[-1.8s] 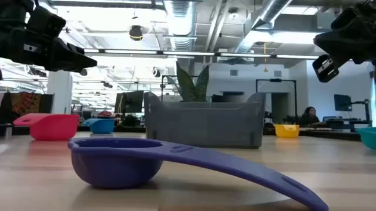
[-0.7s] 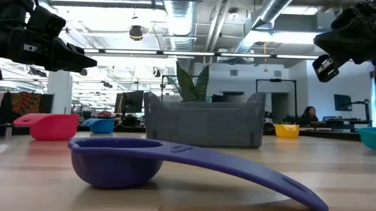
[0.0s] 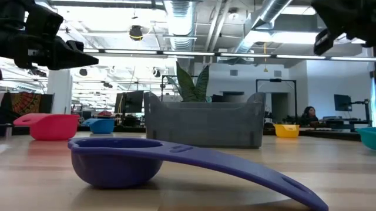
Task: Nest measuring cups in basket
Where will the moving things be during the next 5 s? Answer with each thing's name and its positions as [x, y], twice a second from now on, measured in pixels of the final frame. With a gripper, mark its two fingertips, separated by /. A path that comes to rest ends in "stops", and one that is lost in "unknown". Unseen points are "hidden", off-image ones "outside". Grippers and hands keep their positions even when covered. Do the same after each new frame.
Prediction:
pink measuring cup: [51, 126] [51, 126] [51, 126] [51, 126] [51, 126] [51, 126] [51, 126] [51, 126] [51, 126] [52, 118] [48, 83]
robot's left gripper: [97, 60]/[97, 60] [103, 50]/[103, 50] [106, 62]/[106, 62] [96, 64]/[96, 64] [62, 55]/[62, 55] [7, 83]/[19, 82] [14, 102]/[45, 102] [15, 120]/[41, 119] [26, 125]/[36, 125] [34, 125]/[35, 125] [37, 85]/[37, 85]
robot's right gripper: outside/[312, 2] [299, 32]/[299, 33] [291, 47]/[291, 48] [281, 41]/[281, 42] [275, 50]/[276, 51] [280, 53]/[280, 57] [264, 38]/[269, 57] [268, 47]/[274, 66] [267, 51]/[273, 68] [268, 51]/[274, 67] [279, 53]/[282, 68]

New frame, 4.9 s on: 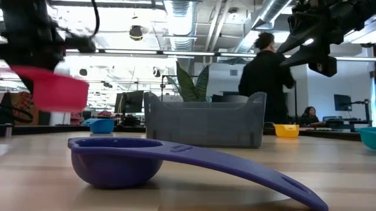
pink measuring cup: [56, 90] [17, 56] hidden hidden hidden hidden hidden hidden hidden hidden hidden
robot's left gripper: [41, 97]/[41, 97] outside outside outside outside outside outside outside outside outside outside
robot's right gripper: [277, 53]/[281, 67] [277, 52]/[282, 65] [263, 26]/[266, 39] [270, 18]/[273, 33] [267, 20]/[271, 39] [252, 24]/[256, 44] outside/[247, 17] outside/[248, 11] outside/[250, 9] outside/[249, 8] outside/[257, 6]

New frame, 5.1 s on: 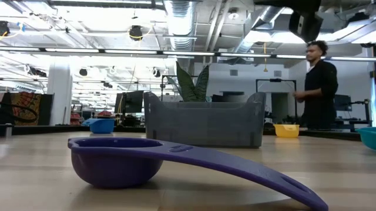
coral measuring cup: hidden hidden hidden [3, 114] [4, 113] [6, 113] [6, 113] [7, 112] [10, 111] [11, 111] [7, 111]
gray plastic basket: [204, 123] [204, 123] [204, 123] [204, 123] [204, 123] [204, 123] [213, 123] [218, 123] stops
robot's right gripper: outside/[254, 0] outside outside/[95, 2] [9, 36]/[36, 58] [34, 74]/[52, 85] [54, 85]/[55, 85] [39, 105]/[40, 105] [13, 101]/[14, 101] [17, 87]/[19, 88] [22, 86]/[24, 87] [55, 107]/[55, 107]

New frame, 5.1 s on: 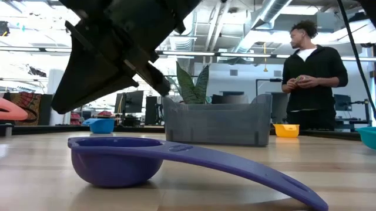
coral measuring cup: [6, 111] [4, 112] [3, 113] [7, 121] [8, 125] stops
robot's left gripper: outside outside outside outside outside outside outside outside [204, 8]/outside [200, 15]/[210, 6] [198, 30]/[205, 25]
robot's right gripper: [51, 108]/[52, 109] [27, 147]/[28, 148] outside outside outside [42, 14]/[56, 29] outside outside outside outside outside

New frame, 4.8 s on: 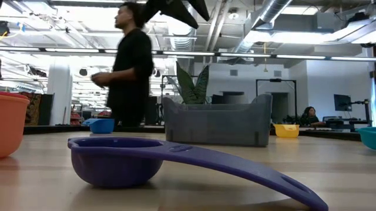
blue measuring cup: [100, 125] [100, 125] [100, 125] [100, 125] [100, 125] [100, 125] [100, 125] [100, 125] [100, 125] [104, 122] [109, 118]
robot's left gripper: [200, 25]/[209, 18] [184, 45]/[188, 41] [156, 53]/[158, 48] [131, 64]/[136, 58] [119, 88]/[127, 84] [115, 96]/[123, 93] [105, 101]/[114, 98] [104, 108]/[112, 107] [98, 115]/[105, 116] [97, 123]/[102, 123] [102, 122]/[102, 122]
robot's right gripper: outside outside outside [251, 15]/[253, 19] [253, 38]/[254, 42] [246, 35]/[247, 51] [246, 47]/[250, 62] [246, 49]/[250, 60] [246, 50]/[250, 60] [247, 50]/[250, 60] [245, 48]/[248, 57]

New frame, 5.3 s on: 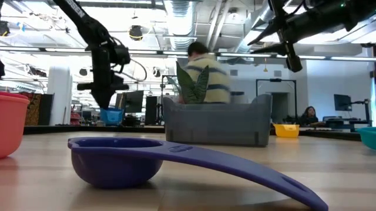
blue measuring cup: [112, 116] [87, 94] [63, 72] [39, 49] [13, 64] [9, 71] [7, 100] stops
robot's left gripper: [106, 111]/[106, 111] [111, 81]/[111, 81] [102, 67]/[102, 67] [22, 53]/[22, 53] outside outside outside outside outside outside outside
robot's right gripper: [246, 45]/[249, 53] [251, 43]/[253, 49] [266, 38]/[267, 45] [272, 39]/[272, 46] [266, 41]/[267, 48] [266, 41]/[267, 48] [266, 42]/[267, 49] [264, 44]/[265, 51] [259, 33]/[260, 40] [264, 31]/[265, 40] [254, 32]/[255, 40]

